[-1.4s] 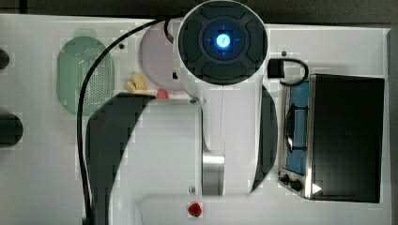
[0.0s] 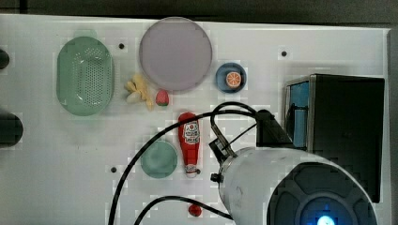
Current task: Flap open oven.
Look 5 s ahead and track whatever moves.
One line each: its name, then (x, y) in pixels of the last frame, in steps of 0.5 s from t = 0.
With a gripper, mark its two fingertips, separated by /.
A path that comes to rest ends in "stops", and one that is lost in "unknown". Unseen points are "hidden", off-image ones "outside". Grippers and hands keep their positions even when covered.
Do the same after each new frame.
oven door with blue panel and black handle: (297, 127) (297, 127) (297, 127) (297, 127) (297, 127) (297, 127) (296, 127) (283, 126) (270, 125) (263, 125) (262, 125)
gripper: (236, 177)/(227, 164) (288, 172)/(276, 162) (329, 157)/(316, 152) (325, 136)/(312, 134) (315, 135)/(305, 134) (309, 130)/(298, 130) (308, 132)/(297, 132) (285, 130)/(274, 131) (255, 128)/(247, 129) (242, 131)/(235, 132) (233, 121)/(225, 119)

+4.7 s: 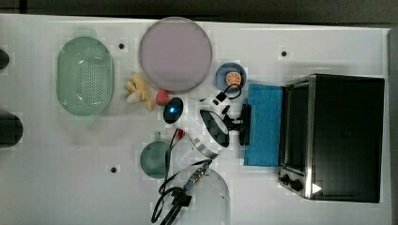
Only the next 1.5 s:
gripper: (241, 127)/(233, 128) (229, 110)/(220, 105) (235, 110)/(224, 100) (239, 125)/(228, 114)

